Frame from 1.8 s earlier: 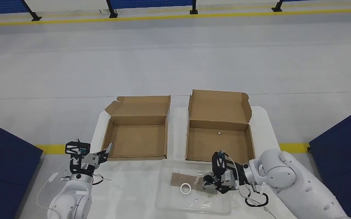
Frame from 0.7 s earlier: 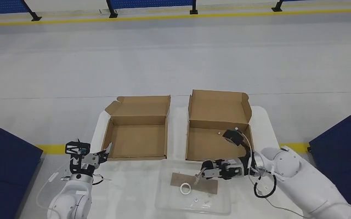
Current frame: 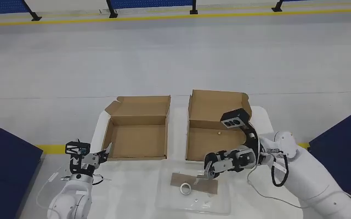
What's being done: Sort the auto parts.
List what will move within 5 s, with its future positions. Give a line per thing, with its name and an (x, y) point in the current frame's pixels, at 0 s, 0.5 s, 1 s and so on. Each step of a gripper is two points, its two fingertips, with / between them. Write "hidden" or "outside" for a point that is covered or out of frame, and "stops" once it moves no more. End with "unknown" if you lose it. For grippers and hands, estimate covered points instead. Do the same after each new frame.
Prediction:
silver metal hinge bracket: (205, 174) (217, 176) (234, 173) (244, 165) (253, 157) (267, 148) (259, 150) (265, 150) (250, 147) (233, 157) (228, 146)
robot's right gripper: (211, 169)/(207, 169) (223, 168)/(218, 170) (240, 162)/(235, 164) (269, 140)/(263, 143) (262, 132)/(256, 136) (272, 131)/(266, 135) (264, 135)/(257, 138) (271, 133)/(265, 136) (258, 133)/(252, 135) (235, 148)/(232, 149) (227, 139)/(226, 140)

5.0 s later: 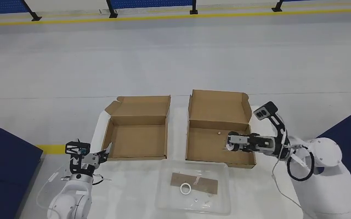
silver metal hinge bracket: (228, 146) (229, 141) (233, 135) (235, 134) (231, 139) hidden hidden hidden hidden (233, 142) hidden
robot's right gripper: (227, 139)/(226, 140) (226, 135)/(227, 136) (231, 130)/(233, 131) (232, 133)/(235, 133) (231, 136)/(233, 137) (233, 140)/(236, 141) (230, 142)/(233, 142) (229, 141)/(231, 141) (225, 139)/(234, 140) (217, 136)/(245, 137) (213, 138)/(239, 132)

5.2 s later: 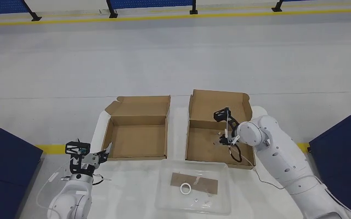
robot's right gripper: (213, 144)/(238, 133) (209, 154)/(229, 132) (209, 164)/(225, 137) (201, 190)/(205, 155) (199, 202)/(198, 165) (199, 206)/(197, 169) (199, 206)/(198, 170) (198, 207)/(196, 178) (195, 205)/(194, 191) (196, 208)/(195, 194) (196, 199)/(196, 198)

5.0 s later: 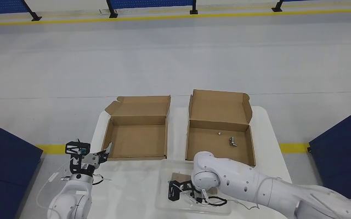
small silver flange bolt: hidden hidden (191, 192) (195, 194) (193, 190) (196, 189) (189, 181) (183, 173) (197, 174) (211, 184) (230, 179)
robot's right gripper: (196, 199)/(196, 198) (196, 196)/(196, 195) (191, 193)/(191, 192) (198, 194)/(198, 194) (194, 188)/(193, 187) (199, 191)/(198, 190) (192, 190)/(191, 189) (182, 172)/(181, 172) (195, 171)/(194, 172) (219, 184)/(218, 185) (233, 177)/(232, 178)

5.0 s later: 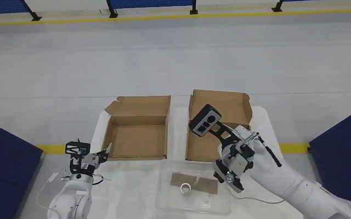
small silver flange bolt: (230, 179) (241, 168) (252, 148) (236, 149) (231, 148) (234, 147) (233, 148) (237, 146) (245, 142) (242, 141) (233, 140)
robot's right gripper: (233, 177)/(232, 178) (244, 166)/(243, 167) (255, 148)/(254, 150) (234, 150)/(233, 151) (256, 141)/(254, 142) (234, 148)/(233, 149) (237, 148)/(236, 149) (240, 147)/(239, 148) (249, 143)/(248, 144) (242, 142)/(241, 143) (238, 142)/(236, 143)

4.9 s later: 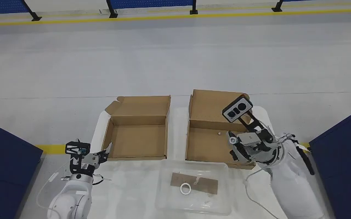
small silver flange bolt: (233, 140) (231, 141) (216, 130) (215, 126) (218, 126) hidden hidden hidden hidden hidden hidden
robot's right gripper: (237, 141)/(236, 142) (235, 142)/(234, 143) (214, 130)/(214, 131) (214, 127)/(214, 127) (219, 127)/(219, 127) (219, 130)/(220, 130) (216, 134)/(216, 134) (216, 137)/(217, 138) (215, 140)/(216, 140) stops

